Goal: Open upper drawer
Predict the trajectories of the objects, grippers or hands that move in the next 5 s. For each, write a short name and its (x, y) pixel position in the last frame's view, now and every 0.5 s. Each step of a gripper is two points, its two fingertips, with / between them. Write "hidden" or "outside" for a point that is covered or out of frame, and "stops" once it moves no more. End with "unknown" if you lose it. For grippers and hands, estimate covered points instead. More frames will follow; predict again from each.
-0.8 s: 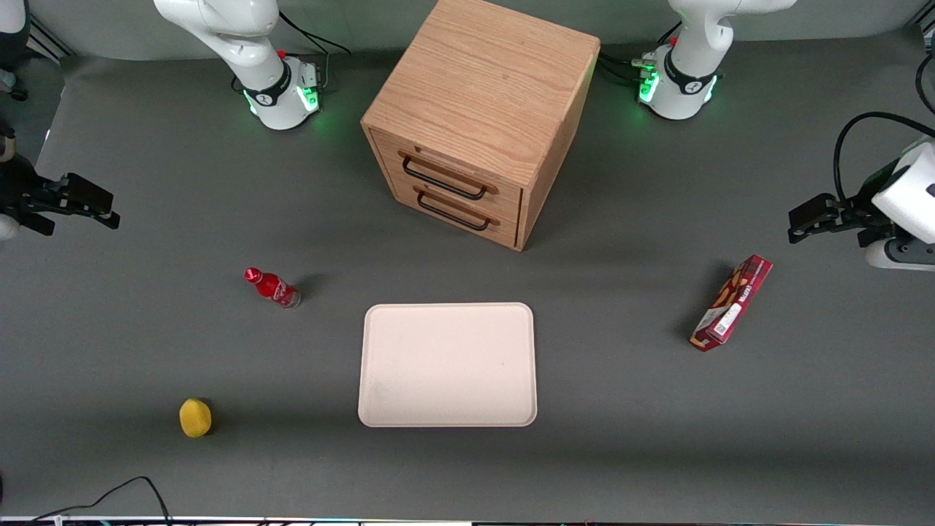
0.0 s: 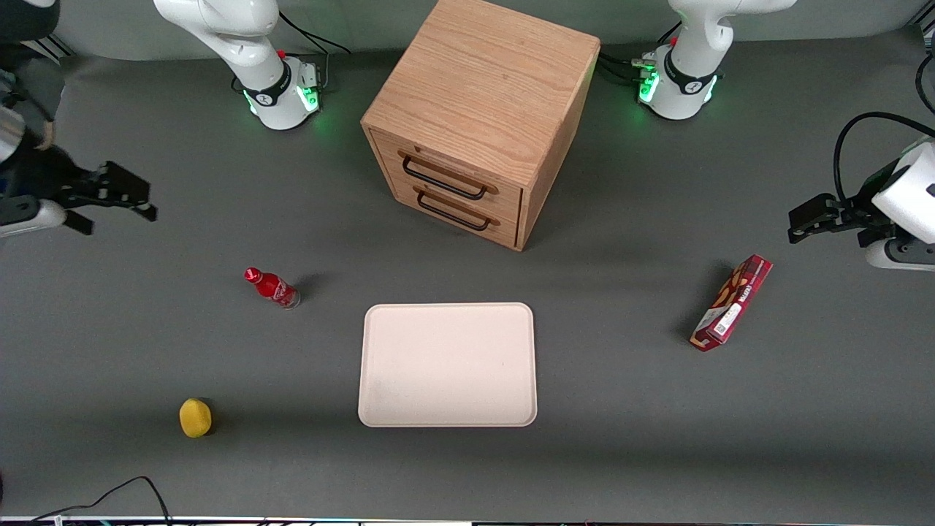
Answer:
upper wooden drawer with black handle: (472, 124) (472, 124) (472, 124) (472, 124) (472, 124) (472, 124) (472, 124) (472, 124) (472, 124) (468, 132) (459, 149)
gripper: (94, 230)/(152, 218) (207, 209)/(261, 180) (318, 192)/(356, 150) (390, 194)/(417, 147) (402, 217)/(427, 174) (415, 216)/(439, 175) (422, 217)/(445, 177) (425, 218)/(448, 179) (425, 221)/(448, 182) (420, 230)/(443, 190) (405, 255)/(430, 215)

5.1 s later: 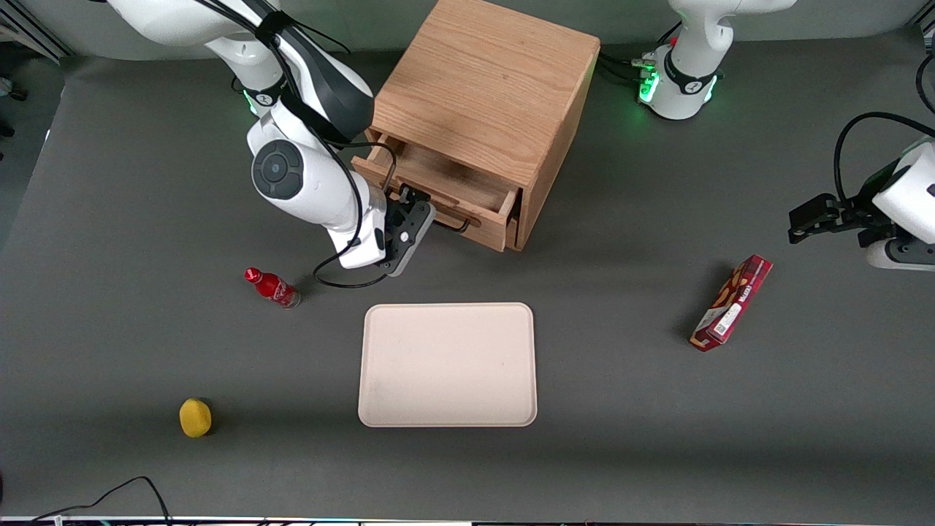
upper wooden drawer with black handle: (457, 152) (450, 167) (442, 182) (434, 197) (428, 207) (424, 216) stops
gripper: (405, 257)/(429, 217) (396, 270)/(420, 230) (386, 284)/(410, 244) (372, 305)/(396, 264) (355, 317)/(379, 276) (351, 322)/(376, 281) (340, 314)/(365, 271) (261, 276)/(293, 231) (135, 230)/(182, 197) (94, 206)/(145, 191) (112, 215)/(165, 212)

